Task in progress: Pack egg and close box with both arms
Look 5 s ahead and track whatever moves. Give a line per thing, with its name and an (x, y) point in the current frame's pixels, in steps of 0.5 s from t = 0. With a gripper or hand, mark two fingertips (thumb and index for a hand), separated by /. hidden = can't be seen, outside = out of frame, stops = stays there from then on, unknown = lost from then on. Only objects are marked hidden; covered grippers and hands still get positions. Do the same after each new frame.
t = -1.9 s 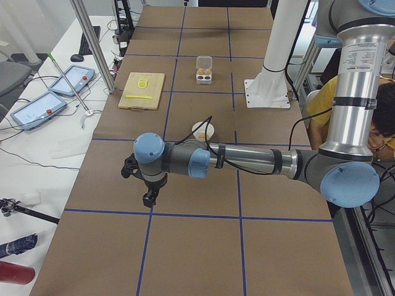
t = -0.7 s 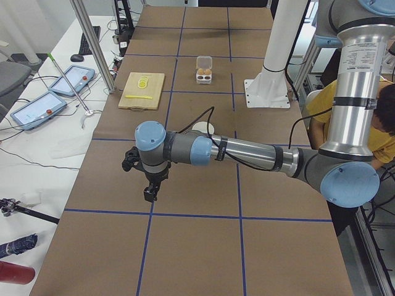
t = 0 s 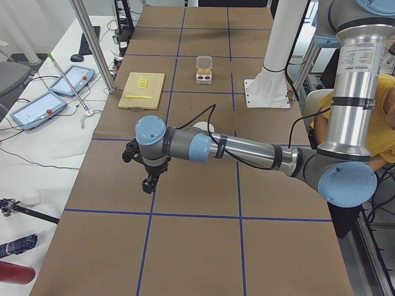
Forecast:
human hand (bare wrist) on the left: outside outside (338, 183)/(336, 188) (336, 181)/(333, 187) (330, 178)/(328, 184) (325, 175)/(322, 181) (325, 173)/(322, 179) outside outside outside outside
human hand (with wristwatch) on the right: outside outside (339, 178)/(337, 183) (336, 178)/(334, 183) (330, 178)/(328, 183) (325, 178)/(322, 183) (324, 178)/(322, 182) (324, 183)/(323, 188) (324, 191)/(324, 197) (324, 199)/(326, 206) outside
robot's left gripper: (153, 190)/(165, 171) (160, 161)/(170, 146) (179, 137)/(185, 123) (196, 132)/(197, 119) (202, 134)/(202, 123) (204, 136)/(205, 127) (205, 136)/(205, 129) (204, 136)/(205, 129) (204, 137)/(205, 130) stops
robot's right gripper: (187, 6)/(187, 2) (188, 11)/(188, 7) (188, 13)/(188, 9) (189, 14)/(189, 10) stops

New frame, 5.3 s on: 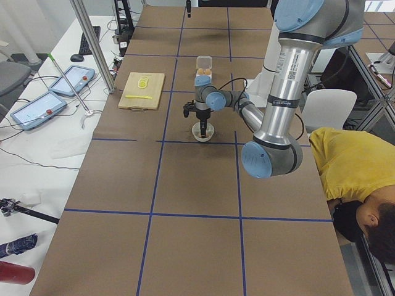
brown egg: (203, 135) (203, 132) (202, 119) (201, 99) (201, 84) (205, 77) stops
human hand (with wristwatch) on the right: outside (327, 207)/(328, 215) (326, 204)/(328, 212) (325, 200)/(327, 208) (325, 198)/(326, 207) (326, 200)/(328, 208) (327, 201)/(329, 210) (327, 202)/(329, 211) (327, 202)/(329, 212) (327, 201)/(329, 210) (327, 200)/(328, 208)
robot's left gripper: (204, 139)/(204, 132) (203, 137)/(204, 132) (203, 122)/(203, 117) (199, 101)/(200, 96) (202, 85)/(203, 80) (205, 76)/(206, 71) (204, 76)/(206, 71) (205, 77)/(207, 71) (205, 76)/(207, 70) (205, 77)/(209, 66) (198, 77)/(202, 67)

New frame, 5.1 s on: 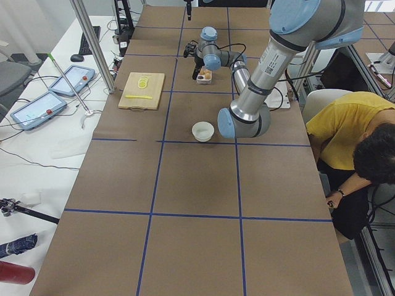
robot's left gripper: (194, 79)/(199, 69) (171, 91)/(180, 81) (154, 109)/(166, 100) (152, 115)/(165, 106) (152, 118)/(165, 109) (144, 134)/(158, 126) (133, 160)/(150, 149) (139, 183)/(154, 167) (151, 206)/(161, 186) (149, 216)/(160, 196) (142, 213)/(156, 193)
robot's right gripper: (190, 20)/(190, 16) (192, 35)/(193, 33) (197, 51)/(197, 51) (199, 65)/(199, 65) (196, 62)/(196, 62) (186, 43)/(186, 43) (178, 24)/(179, 22) (178, 10)/(177, 5) stops

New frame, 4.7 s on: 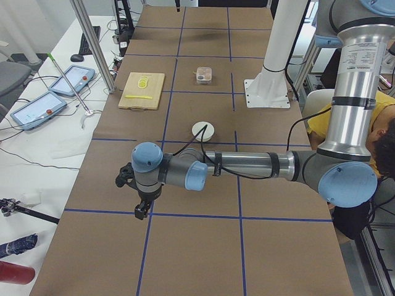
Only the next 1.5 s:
robot's left gripper: (145, 215)/(157, 195) (142, 213)/(156, 193) (150, 216)/(162, 196) (155, 216)/(166, 196)
robot's right gripper: (179, 11)/(178, 6) (182, 9)/(181, 4) (183, 9)/(182, 3) (184, 6)/outside

